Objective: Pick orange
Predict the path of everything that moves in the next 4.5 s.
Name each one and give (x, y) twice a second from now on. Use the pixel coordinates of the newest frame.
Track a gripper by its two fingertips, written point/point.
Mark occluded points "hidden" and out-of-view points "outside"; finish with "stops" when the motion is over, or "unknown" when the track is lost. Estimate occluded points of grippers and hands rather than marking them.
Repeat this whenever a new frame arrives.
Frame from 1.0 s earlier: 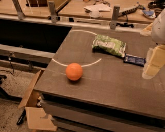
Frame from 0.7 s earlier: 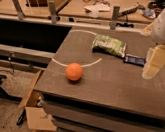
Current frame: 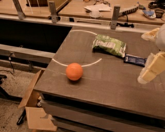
orange fruit: (74, 72) (74, 72) (74, 72) (74, 72) (74, 72) (74, 72) (74, 72) (72, 73) (70, 74) (75, 65)
robot gripper: (141, 81)/(142, 37) (128, 83)/(133, 39) (115, 86)/(125, 42) (108, 90)/(118, 47) (94, 92)/(103, 50) (81, 91)/(91, 52) (73, 91)/(85, 55) (69, 86)/(77, 60) (64, 81)/(70, 65) (68, 71)/(76, 57)

